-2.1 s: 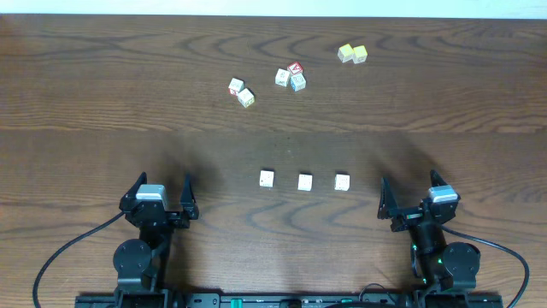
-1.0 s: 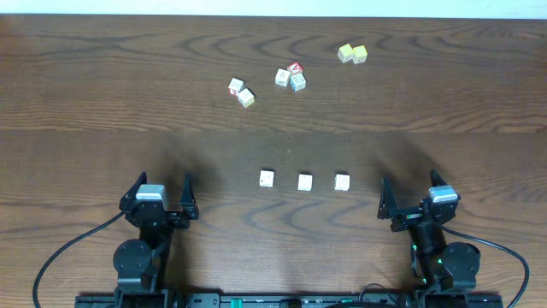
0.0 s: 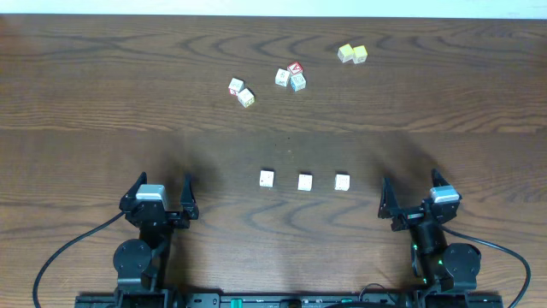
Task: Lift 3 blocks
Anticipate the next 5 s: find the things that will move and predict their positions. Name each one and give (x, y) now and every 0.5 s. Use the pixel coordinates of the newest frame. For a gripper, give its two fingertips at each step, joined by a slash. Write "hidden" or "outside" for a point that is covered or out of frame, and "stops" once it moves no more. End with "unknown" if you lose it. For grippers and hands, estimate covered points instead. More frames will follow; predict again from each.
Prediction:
robot's left gripper: (147, 175)/(187, 176) (167, 175)/(201, 177) (186, 178)/(217, 187) (194, 192)/(227, 185) (171, 174)/(213, 166) (176, 177)/(216, 168) (191, 176)/(230, 171) (221, 162)/(235, 161) (229, 169)/(230, 168) (244, 174)/(246, 174) (253, 181)/(254, 181)
robot's right gripper: (384, 177)/(430, 171) (362, 193)/(381, 180) (375, 185)/(401, 169) (363, 152)/(398, 154) (325, 175)/(361, 176) (328, 177)/(359, 179) (332, 179)/(357, 181) (337, 170)/(355, 173) (362, 181)/(363, 181) (354, 185)/(354, 185) (347, 183)/(347, 183)

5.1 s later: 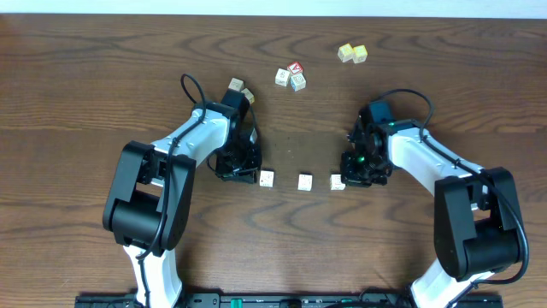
white block: (267, 179) (274, 180) (280, 181) (284, 181) (288, 182) stops
white block: (338, 182) (328, 182) (319, 182) stops
robot's left gripper: (253, 181)/(255, 181) (267, 184)/(268, 183) (270, 182)/(271, 182) (272, 181)/(274, 181) (279, 182)/(280, 182) (281, 178)/(283, 178) (278, 175)/(280, 174) (281, 176)/(282, 175) (280, 182)/(281, 182) (254, 179)/(256, 179) (266, 184)/(267, 184)
robot's right gripper: (345, 182)/(345, 182) (334, 181)/(334, 181) (327, 180)/(327, 180) (327, 180)/(327, 180) (324, 180)/(324, 180) (324, 179)/(324, 179) (323, 177)/(323, 177) (323, 177)/(323, 177) (324, 178)/(324, 178) (341, 184)/(341, 184) (330, 184)/(330, 184)

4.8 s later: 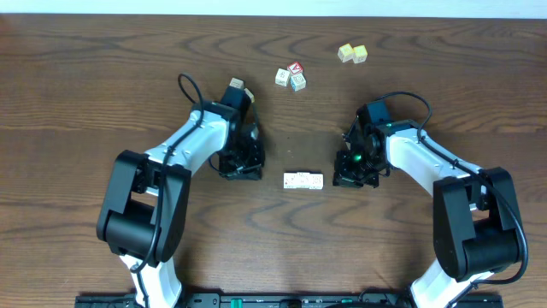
robot's left gripper: (259, 179)/(260, 178) (272, 183)/(273, 183) (278, 182)/(279, 182) (281, 183)/(282, 183) (281, 184)/(282, 184) (280, 186)/(281, 186) (279, 188)/(280, 188) (280, 183)/(281, 183) (279, 183)/(280, 183) (277, 179)/(278, 179) (280, 175)/(281, 175)
robot's right gripper: (335, 183)/(335, 183) (327, 181)/(327, 181) (326, 180)/(326, 180) (324, 180)/(324, 180) (322, 176)/(322, 176) (320, 174)/(320, 174) (318, 173)/(318, 173) stops

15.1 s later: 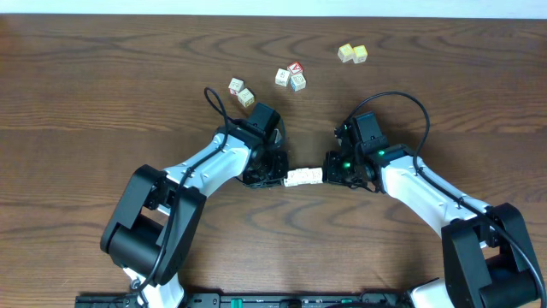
robot's left gripper: (283, 182)/(284, 182) (284, 184)/(285, 183) (276, 189)/(277, 189) (233, 177)/(246, 176) (207, 176)/(242, 171) (207, 176)/(242, 171) (206, 175)/(241, 171) (206, 175)/(241, 171) (207, 175)/(242, 171) (206, 175)/(242, 171) (208, 169)/(243, 165)
robot's right gripper: (322, 173)/(322, 173) (325, 178)/(325, 178) (334, 185)/(334, 185) (357, 182)/(364, 183) (344, 230)/(391, 233) (340, 211)/(385, 211) (377, 163)/(423, 151) (391, 173)/(440, 165) (397, 174)/(444, 174) stops

